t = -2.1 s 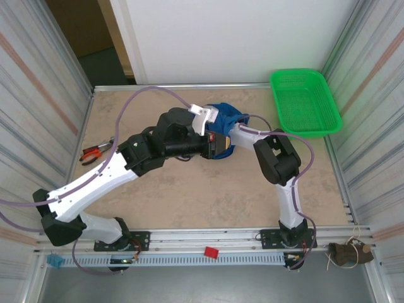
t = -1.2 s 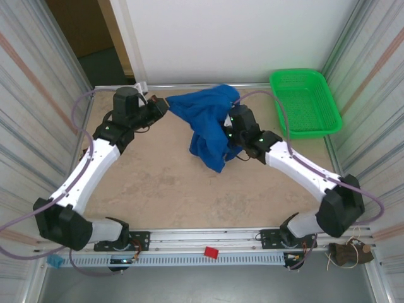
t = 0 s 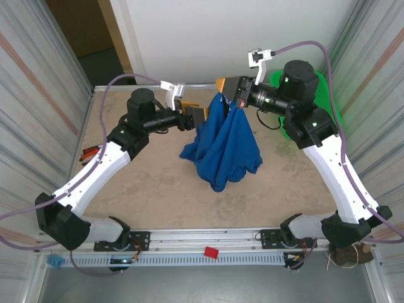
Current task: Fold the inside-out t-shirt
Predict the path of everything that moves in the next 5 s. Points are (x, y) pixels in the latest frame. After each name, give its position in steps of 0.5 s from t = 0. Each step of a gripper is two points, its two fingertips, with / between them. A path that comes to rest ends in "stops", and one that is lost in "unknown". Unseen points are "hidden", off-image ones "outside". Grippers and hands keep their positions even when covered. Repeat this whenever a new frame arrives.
blue t-shirt: (225, 144) (223, 151) (225, 148) (223, 151) (224, 150) (212, 144) (209, 148) (214, 142) (212, 138) (208, 141) (210, 136)
robot's left gripper: (199, 106)/(208, 112) (204, 122)/(216, 133) (209, 123)/(223, 132) (197, 113)/(212, 120) (210, 123)/(222, 130) (202, 115)/(203, 115) (206, 106)/(206, 106) (207, 113)/(207, 113) (197, 119)/(197, 119) (204, 110)/(204, 110) (206, 104)/(206, 104)
robot's right gripper: (219, 81)/(219, 81) (218, 81)/(218, 81) (216, 87)/(216, 87) (218, 90)/(218, 90) (218, 88)/(218, 88) (237, 103)/(238, 103) (222, 137)/(239, 132) (203, 134)/(212, 131) (237, 113)/(237, 113) (221, 115)/(228, 116) (221, 127)/(232, 125)

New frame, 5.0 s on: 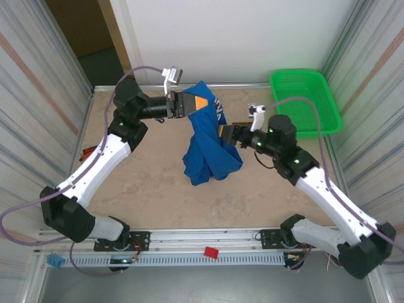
blue t-shirt: (210, 136) (206, 133) (212, 142) (211, 150) (221, 154) (223, 158) (211, 151) (203, 146) (209, 141) (211, 151) (203, 147)
robot's left gripper: (207, 104)/(207, 104) (203, 103)/(203, 103) (197, 108)/(197, 107) (173, 127)/(182, 126) (176, 143)/(192, 148) (210, 136)/(224, 143) (205, 124)/(205, 124) (204, 117)/(204, 117) (200, 115)/(200, 115) (197, 116)/(197, 115) (200, 118)/(200, 118)
robot's right gripper: (220, 127)/(232, 125) (215, 133)/(215, 133) (231, 121)/(231, 121) (228, 112)/(228, 112) (225, 113)/(225, 113) (221, 117)/(221, 117) (241, 108)/(245, 109) (212, 144)/(226, 137) (219, 136)/(219, 136) (216, 141)/(217, 140) (212, 140)/(212, 140)

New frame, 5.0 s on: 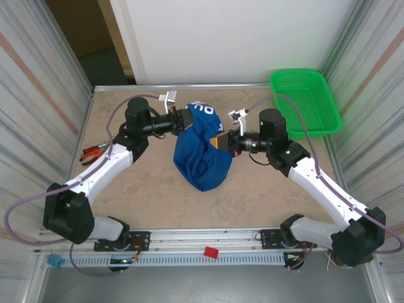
blue t-shirt: (203, 147) (209, 157) (212, 162) (213, 162) (213, 154) (213, 140) (217, 150) (206, 143) (196, 138) (205, 133) (198, 139)
robot's left gripper: (200, 118)/(200, 118) (179, 123)/(186, 119) (199, 145)/(209, 149) (203, 145)/(212, 153) (216, 153)/(216, 153) (213, 104)/(213, 104) (209, 109)/(209, 109) (194, 105)/(194, 105) (193, 101)/(193, 101) (175, 99)/(175, 99) (182, 101)/(182, 101)
robot's right gripper: (212, 140)/(212, 140) (218, 131)/(218, 131) (219, 133)/(219, 133) (220, 134)/(220, 134) (220, 133)/(220, 133) (225, 146)/(234, 145) (226, 143)/(226, 143) (225, 149)/(233, 147) (206, 159)/(213, 157) (257, 140)/(257, 140) (239, 133)/(253, 136)

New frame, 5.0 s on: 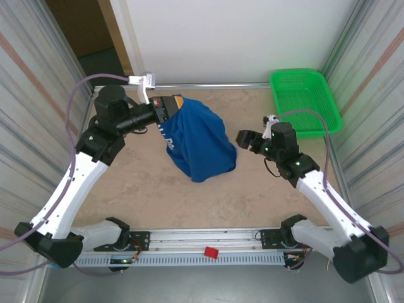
blue t-shirt: (198, 139) (208, 139) (219, 140) (230, 140) (225, 144) (214, 136) (211, 137) (209, 137) (215, 130) (227, 136) (228, 139)
robot's left gripper: (182, 101)/(182, 101) (202, 106)/(202, 106) (183, 99)/(193, 98) (199, 133)/(211, 138) (210, 127)/(217, 131) (199, 107)/(199, 107) (201, 92)/(201, 92) (202, 94)/(202, 94) (186, 85)/(187, 83) (190, 120)/(199, 118) (208, 132)/(217, 126)
robot's right gripper: (240, 134)/(254, 137) (194, 128)/(213, 118) (224, 115)/(225, 114) (227, 117)/(228, 117) (225, 120)/(226, 119) (234, 117)/(239, 117) (224, 115)/(236, 108) (211, 105)/(215, 104) (229, 102)/(229, 102) stops

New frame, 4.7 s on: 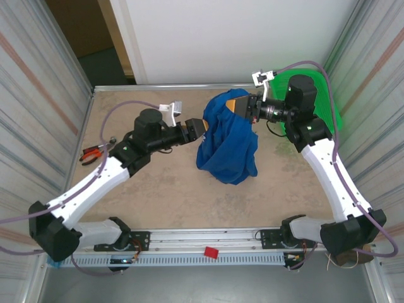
blue t-shirt: (229, 138) (228, 140) (228, 140) (213, 141) (188, 143) (184, 145) (190, 146) (191, 136) (191, 119) (180, 101) (175, 100)
robot's left gripper: (198, 129)/(207, 126) (215, 135)/(223, 128) (218, 138)/(224, 130) (222, 136)/(222, 136) (185, 100)/(185, 100) (189, 105)/(189, 105) (189, 105)/(189, 105) (161, 92)/(161, 92) (164, 75)/(164, 75) (149, 29)/(149, 29) (142, 37)/(142, 37)
robot's right gripper: (228, 102)/(228, 102) (228, 104)/(228, 104) (228, 103)/(228, 103) (232, 103)/(232, 103) (235, 125)/(243, 124) (217, 123)/(229, 120) (207, 123)/(218, 120) (221, 85)/(221, 85) (222, 58)/(222, 58) (246, 38)/(246, 38) (243, 48)/(243, 48)

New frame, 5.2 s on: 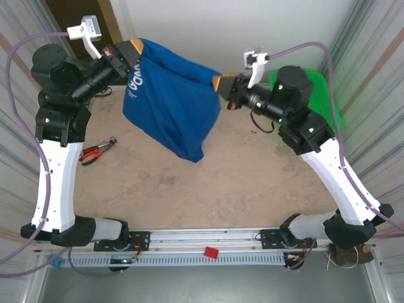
blue t-shirt: (174, 99) (184, 122) (208, 161) (207, 161) (204, 162) stops
robot's left gripper: (140, 43)/(140, 43) (205, 74)/(206, 74) (185, 127)/(196, 124) (181, 140)/(194, 139) (167, 133)/(168, 133) (175, 144)/(188, 148) (200, 152)/(210, 156) (199, 149)/(199, 149) (199, 147)/(209, 151) (199, 160)/(199, 160) (200, 148)/(200, 148)
robot's right gripper: (217, 77)/(217, 77) (255, 122)/(255, 122) (260, 159)/(273, 165) (236, 160)/(250, 163) (244, 168)/(244, 168) (244, 169)/(244, 169) (245, 169)/(245, 169) (245, 173)/(255, 175) (222, 151)/(236, 154) (221, 151)/(235, 155) (214, 156)/(222, 160)

